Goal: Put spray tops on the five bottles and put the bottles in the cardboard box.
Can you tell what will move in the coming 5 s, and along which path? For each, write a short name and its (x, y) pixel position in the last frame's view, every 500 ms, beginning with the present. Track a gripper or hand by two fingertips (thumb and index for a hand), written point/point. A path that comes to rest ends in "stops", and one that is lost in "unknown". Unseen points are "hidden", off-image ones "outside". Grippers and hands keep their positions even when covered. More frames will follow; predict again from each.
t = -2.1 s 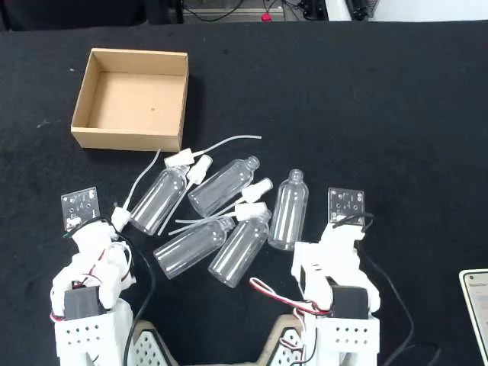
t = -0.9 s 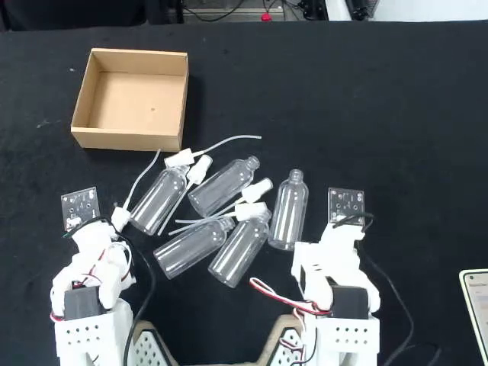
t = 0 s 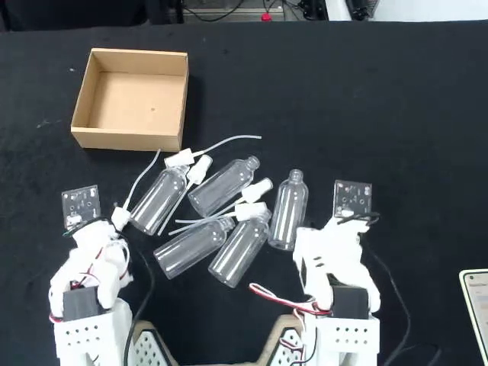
clear plastic bottle: (160, 198) (160, 198) (160, 198) (162, 198) (161, 198) (159, 200) (147, 202) (108, 194) (76, 208) (44, 222) (21, 229)
left gripper: (95, 250)/(105, 250) (67, 204)/(84, 209) (73, 194)/(104, 195) (128, 188)/(158, 203) (150, 187)/(182, 204) (152, 187)/(185, 203) (147, 184)/(175, 200) (109, 180)/(139, 195) (78, 194)/(107, 212) (46, 208)/(76, 229) (24, 216)/(54, 238)
right gripper: (313, 223)/(329, 224) (333, 186)/(355, 185) (349, 182)/(374, 179) (308, 181)/(337, 178) (302, 188)/(329, 185) (302, 189)/(328, 186) (301, 190)/(328, 187) (298, 191)/(325, 187) (289, 194)/(314, 189) (279, 197)/(304, 190) (271, 200)/(295, 191)

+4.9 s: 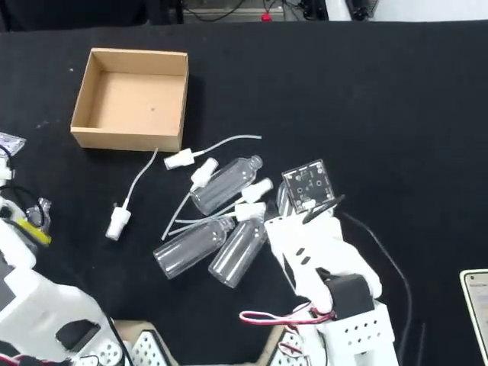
clear plastic bottle: (19, 233) (27, 216) (27, 223) (32, 232) (29, 239) (31, 235) (27, 235) (17, 231) (2, 259) hidden hidden
left gripper: (21, 220)/(50, 242) (37, 201)/(66, 221) (30, 207)/(59, 226) (32, 219)/(59, 242) (27, 227)/(52, 252) (32, 219)/(58, 243) (25, 218)/(52, 241) (15, 218)/(44, 239) (0, 238)/(10, 253) outside outside
right gripper: (271, 200)/(295, 191) (271, 200)/(295, 191) (271, 200)/(295, 191) (271, 200)/(295, 191) (271, 200)/(295, 191) (263, 202)/(287, 193) (219, 210)/(240, 196) (140, 221)/(152, 198) (127, 235)/(128, 207) (131, 233)/(113, 213) (130, 231)/(107, 214)

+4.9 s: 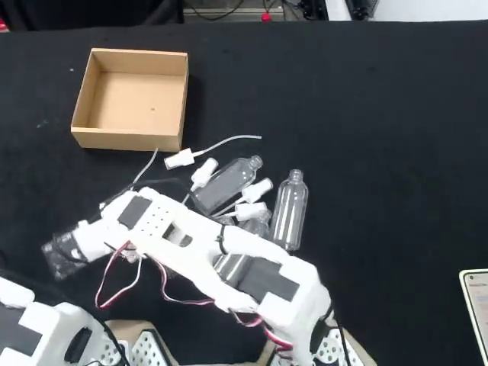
clear plastic bottle: hidden hidden hidden hidden (37, 222) (91, 190) (152, 181) (186, 191) (183, 196) stops
white spray top with tube: (124, 210) (119, 207) (126, 175) (132, 131) (135, 79) (158, 50) (216, 40) (230, 47) (219, 57) (238, 82) (239, 95)
left gripper: outside outside outside (0, 232)/(18, 245) (16, 191)/(49, 196) (66, 155)/(108, 154) (137, 148)/(180, 157) (175, 157)/(217, 175) (173, 163)/(214, 179) stops
right gripper: (133, 232)/(108, 213) (119, 227)/(104, 216) (113, 181)/(115, 168) (108, 124)/(126, 111) (103, 60)/(131, 47) (126, 16)/(160, 9) (194, 0)/(231, 0) (209, 9)/(246, 13) (194, 19)/(233, 21) (210, 48)/(253, 48) (214, 63)/(256, 62)

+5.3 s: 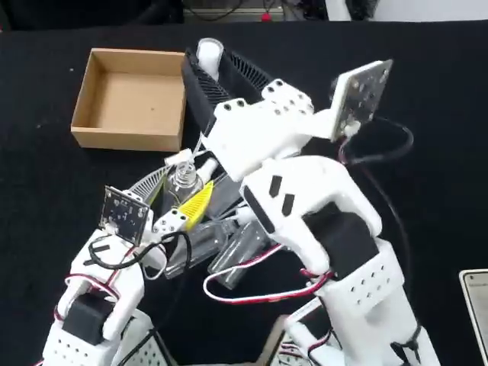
white spray top with tube: (207, 81) (204, 75) (187, 114) (188, 129) (190, 143) (192, 156) (192, 161) (193, 166) (194, 169) (193, 170) (191, 172)
right gripper: (188, 49)/(223, 47) (185, 43)/(218, 43) (169, 96)/(199, 91) (172, 112)/(201, 107) (175, 128)/(203, 122) (178, 141)/(204, 135) (177, 147)/(200, 139) (176, 153)/(196, 144) (178, 157)/(204, 141) (189, 146)/(210, 134) (203, 131)/(211, 127)

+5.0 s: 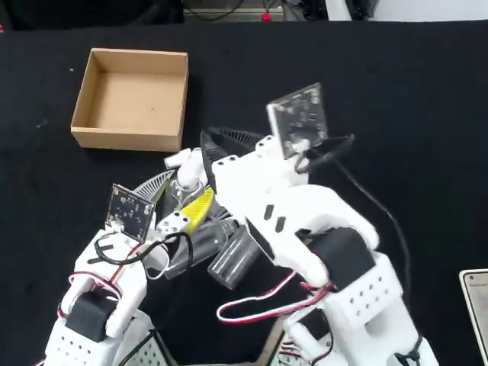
clear plastic bottle: (184, 201) (184, 201) (183, 200) (128, 172) (105, 119) (92, 84) (95, 76) (99, 68) (101, 58) (101, 58) (102, 62)
white spray top with tube: (191, 172) (188, 173) (188, 172) (127, 140) (102, 85) (87, 49) (90, 43) (93, 36) (95, 25) (95, 23) (96, 29)
left gripper: (175, 170)/(213, 188) (175, 171)/(213, 188) (174, 169)/(213, 186) (109, 141)/(157, 144) (85, 91)/(130, 89) (72, 57)/(114, 52) (76, 49)/(115, 44) (79, 41)/(115, 36) (82, 32)/(116, 28) (82, 30)/(115, 26) (81, 34)/(118, 32)
right gripper: (203, 131)/(211, 127) (191, 140)/(198, 136) (194, 140)/(226, 123) (226, 147)/(258, 138) (221, 161)/(251, 151) (217, 170)/(245, 160) (213, 173)/(241, 162) (210, 176)/(237, 164) stops
human hand: outside outside outside outside outside outside outside (47, 332)/(38, 284) (46, 316)/(38, 266) (42, 300)/(34, 251) (43, 303)/(35, 253)

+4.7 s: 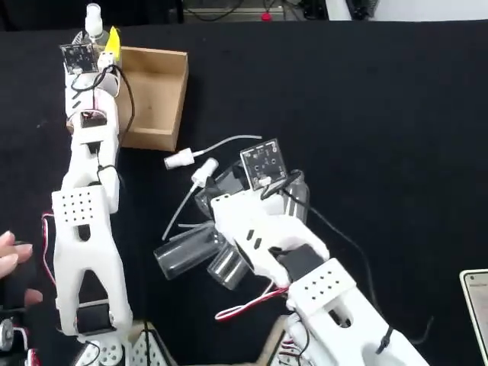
clear plastic bottle: (101, 61) (103, 62) (106, 64) (106, 64) (107, 64) (107, 64) (107, 64) (107, 64) (107, 64) (100, 70) (95, 74)
white spray top with tube: (95, 25) (96, 31) (98, 35) (99, 36) (99, 36) (99, 36) (99, 36) (99, 36) (99, 36) (92, 42) (86, 47)
left gripper: (82, 31)/(114, 27) (81, 36)/(121, 36) (81, 38)/(127, 41) (80, 37)/(128, 39) (78, 38)/(126, 36) (77, 47)/(125, 46) (81, 69)/(122, 70) (72, 91)/(98, 91) (66, 107)/(82, 106) (67, 120)/(82, 117) (69, 128)/(82, 125)
human hand: (40, 297)/(30, 249) (44, 306)/(38, 256) (42, 311)/(35, 259) (33, 325)/(24, 269) (20, 351)/(15, 292) outside outside outside outside outside outside

